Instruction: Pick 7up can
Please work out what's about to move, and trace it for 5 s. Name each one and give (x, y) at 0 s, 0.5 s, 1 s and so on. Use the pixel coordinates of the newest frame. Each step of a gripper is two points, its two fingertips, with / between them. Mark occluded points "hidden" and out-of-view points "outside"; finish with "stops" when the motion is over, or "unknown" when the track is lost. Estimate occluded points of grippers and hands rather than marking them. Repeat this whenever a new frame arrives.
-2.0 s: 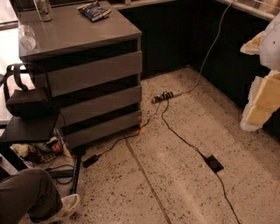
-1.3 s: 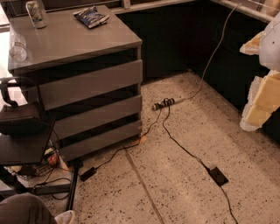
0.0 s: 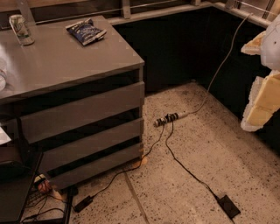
7up can: (21, 30) (70, 27) (85, 30) (82, 37) (79, 44) (97, 52) (103, 56) (102, 60) stops
robot gripper: (246, 127)/(242, 50) (247, 128)/(243, 50) (245, 127)/(241, 50) (245, 127)/(241, 50) (245, 127)/(241, 50) (245, 127)/(240, 49) (243, 125)/(239, 48) (239, 122)/(237, 46) (222, 116)/(229, 47) (184, 106)/(198, 44) (148, 94)/(165, 35)

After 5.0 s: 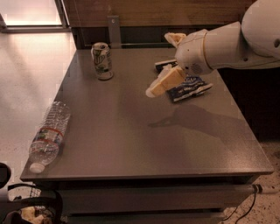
robot gripper: (148, 94)/(165, 35) (136, 92)/(153, 34) (133, 91)/(150, 34) (125, 83)/(144, 32) (116, 76)/(137, 31) (108, 71)/(131, 32) (102, 71)/(125, 36) (95, 72)/(119, 40) (93, 70)/(114, 43) (92, 67)/(109, 46) (92, 64)/(104, 49)

